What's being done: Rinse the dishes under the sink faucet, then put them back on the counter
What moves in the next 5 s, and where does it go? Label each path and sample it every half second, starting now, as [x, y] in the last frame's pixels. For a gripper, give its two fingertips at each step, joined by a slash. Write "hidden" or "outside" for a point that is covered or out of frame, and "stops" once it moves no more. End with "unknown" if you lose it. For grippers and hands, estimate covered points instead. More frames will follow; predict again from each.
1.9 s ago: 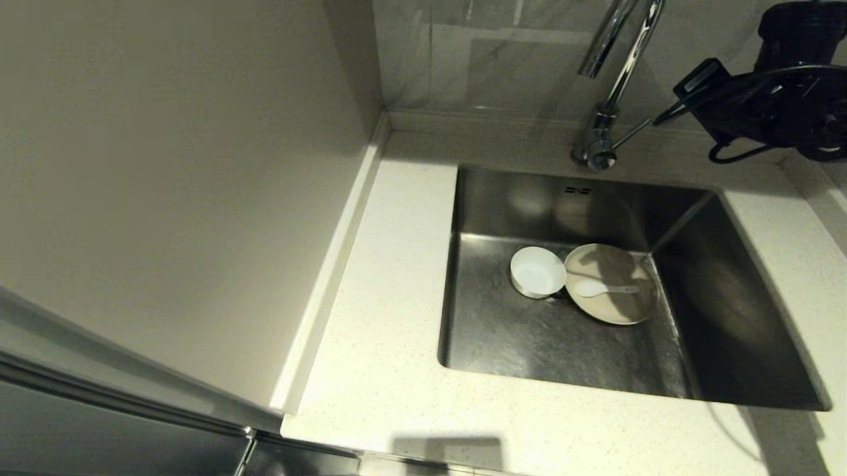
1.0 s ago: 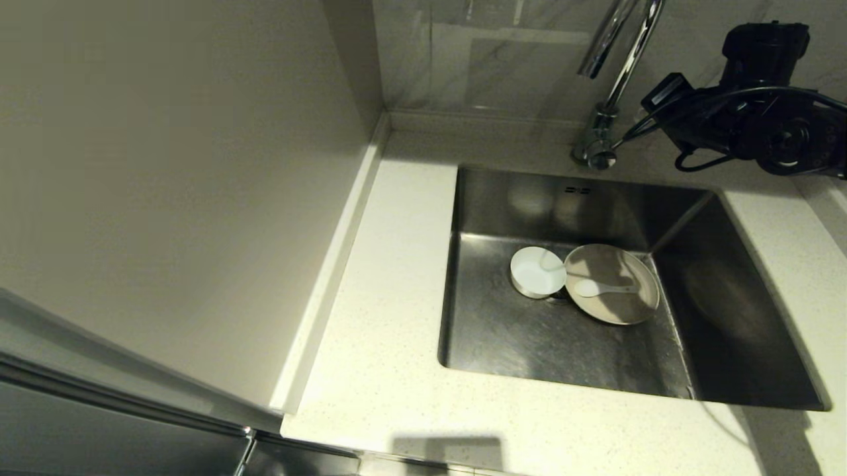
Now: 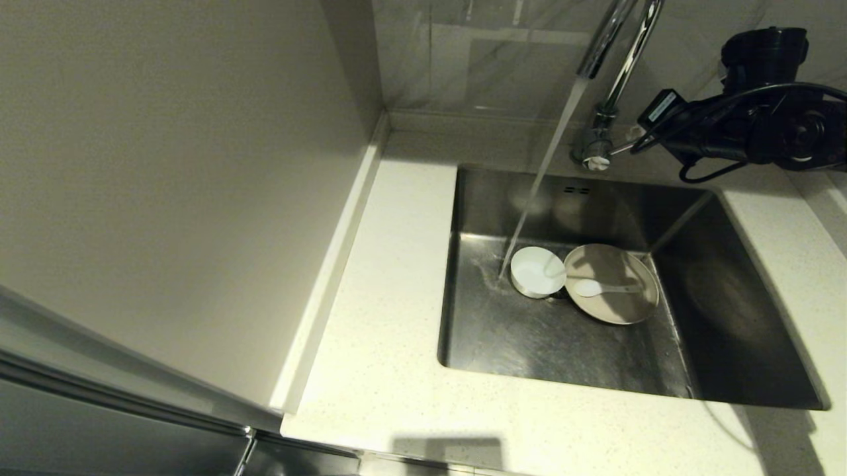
robot's right gripper: [651, 113]/[652, 114] [677, 95]/[677, 96] [758, 50]/[759, 51] outside outside outside outside outside outside stops

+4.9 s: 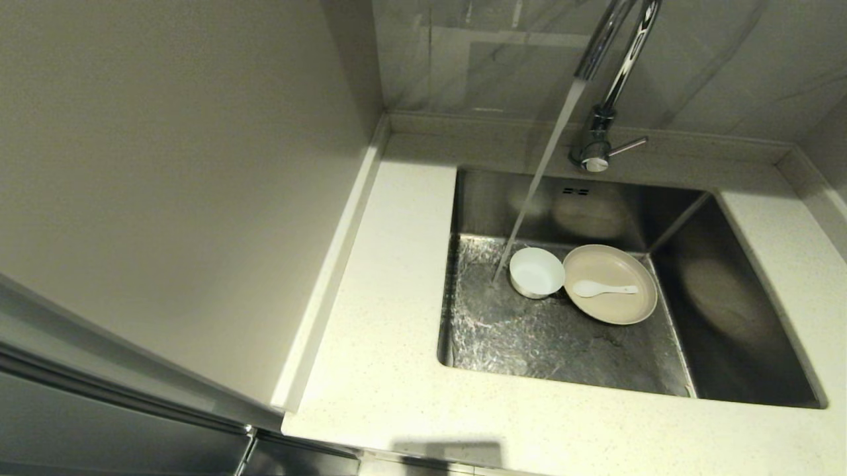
robot's right gripper: outside outside outside outside outside outside outside outside outside outside [790, 139]/[790, 141]

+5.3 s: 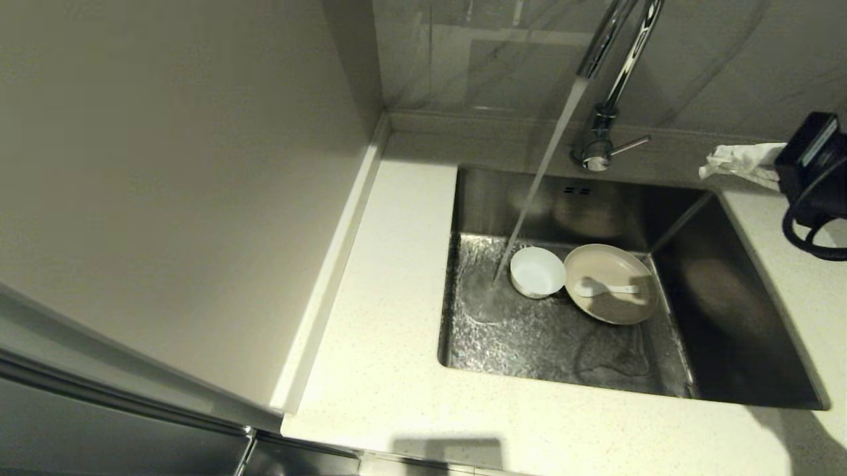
robot's right gripper: [727, 136]/[728, 137] [677, 142]/[677, 144] [654, 143]/[655, 144] [642, 142]/[643, 142] [637, 137]/[637, 138] [632, 136]/[633, 136] [628, 127]/[628, 128] [634, 114]/[634, 115] [653, 106]/[654, 107] [662, 129]/[664, 129] [638, 133]/[639, 133]

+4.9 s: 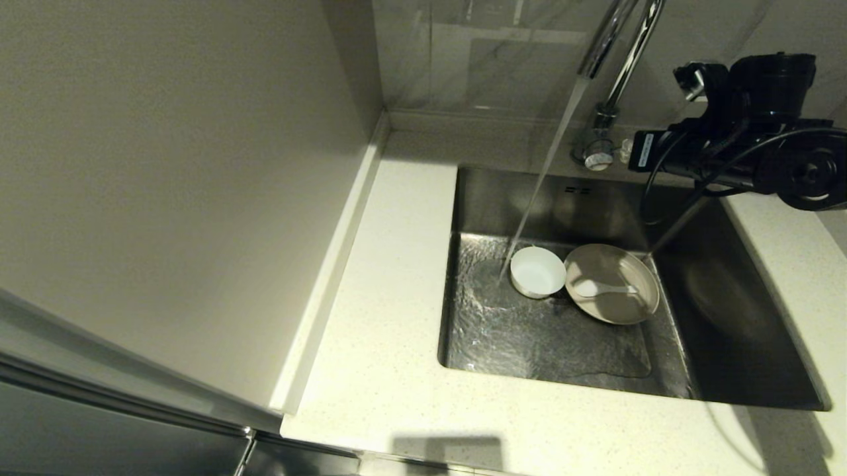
robot's right gripper: [642, 128]/[644, 128] [630, 141]/[632, 141] [626, 139]/[628, 139] [633, 126]/[634, 126] [639, 128]/[641, 128] [683, 101]/[684, 102] [736, 172]/[737, 172] [745, 229]/[747, 229] [722, 256]/[724, 256] [676, 257]/[705, 250] [633, 259]/[675, 243]

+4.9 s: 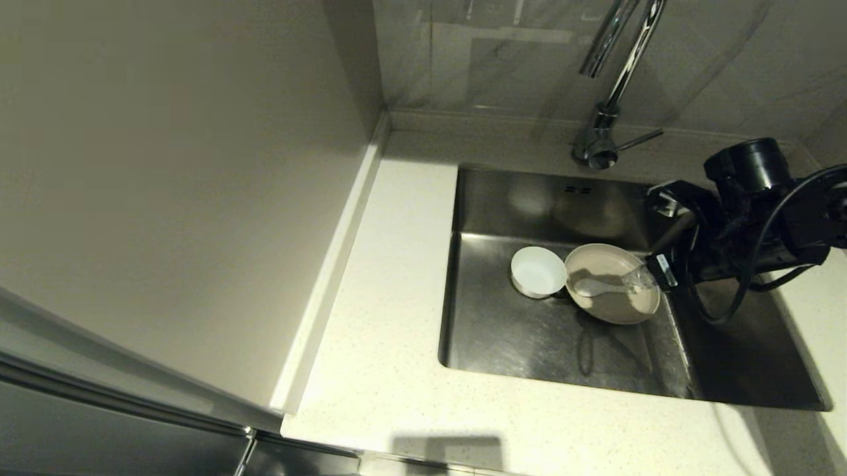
robot's right gripper: [641, 260]/[680, 246] [596, 229]/[647, 224] [580, 246]/[632, 244] [562, 252]/[611, 249] [553, 258]/[599, 252] [559, 263]/[587, 258] [570, 261]/[572, 261] [573, 253]/[574, 253] [580, 240]/[581, 240] [572, 240]/[599, 236] [558, 259]/[596, 252]

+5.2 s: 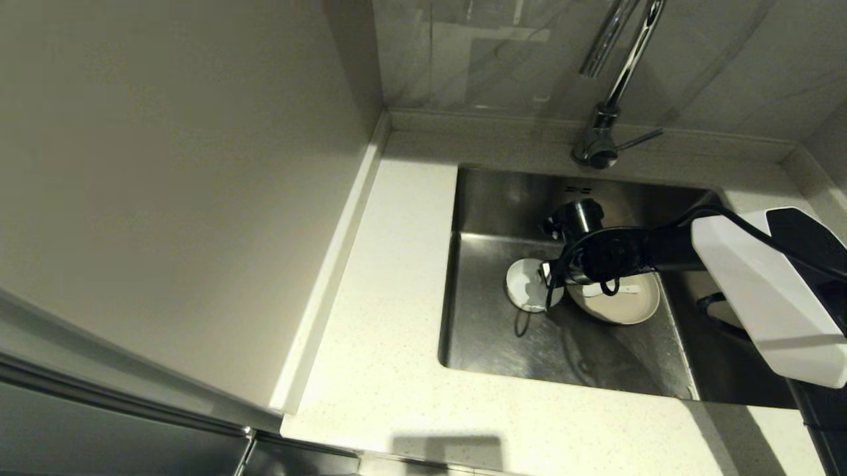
small white bowl: [535, 286] [535, 286] [535, 286] [534, 286] [534, 286] [534, 286] [531, 288] [539, 283] [570, 262] [645, 227] [738, 136]
robot's right gripper: [553, 261]/[593, 254] [545, 263]/[587, 255] [540, 252]/[575, 231] [549, 257]/[577, 227] [546, 267]/[573, 237] [545, 274]/[571, 244] [551, 273]/[565, 257] [564, 257]/[565, 256] [596, 224]/[597, 224] [681, 206]/[682, 206] [802, 102]/[804, 102]

